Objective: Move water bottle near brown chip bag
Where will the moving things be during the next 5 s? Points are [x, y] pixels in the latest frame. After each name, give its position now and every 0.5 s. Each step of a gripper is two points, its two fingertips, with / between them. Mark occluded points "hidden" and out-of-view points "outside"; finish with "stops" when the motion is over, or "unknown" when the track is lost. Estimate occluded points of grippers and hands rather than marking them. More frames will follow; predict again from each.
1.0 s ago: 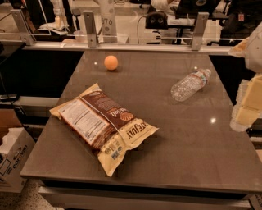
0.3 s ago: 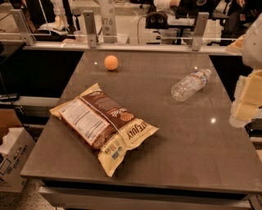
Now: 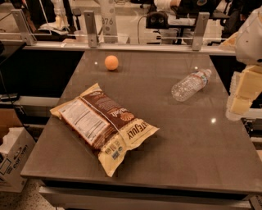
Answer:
clear plastic water bottle: [190, 85] [190, 85] [190, 85] [190, 85] [190, 85] [190, 85] [191, 86] [191, 85] [189, 83] [180, 86] [168, 94]
robot gripper: [219, 47]/[233, 118] [211, 45]/[230, 111] [204, 47]/[228, 104] [196, 48]/[225, 97] [189, 51]/[222, 95] [183, 56]/[217, 96] [183, 67]/[209, 95] [185, 76]/[200, 93] [184, 75]/[196, 90] [176, 78]/[188, 93] [165, 85]/[177, 101]

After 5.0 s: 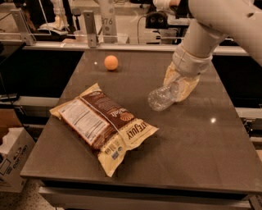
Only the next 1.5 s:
clear plastic water bottle: [168, 94] [160, 101] [158, 104] [157, 103]
robot gripper: [165, 85]/[177, 101] [158, 91]/[171, 107] [153, 87]/[174, 113] [147, 79]/[182, 119]

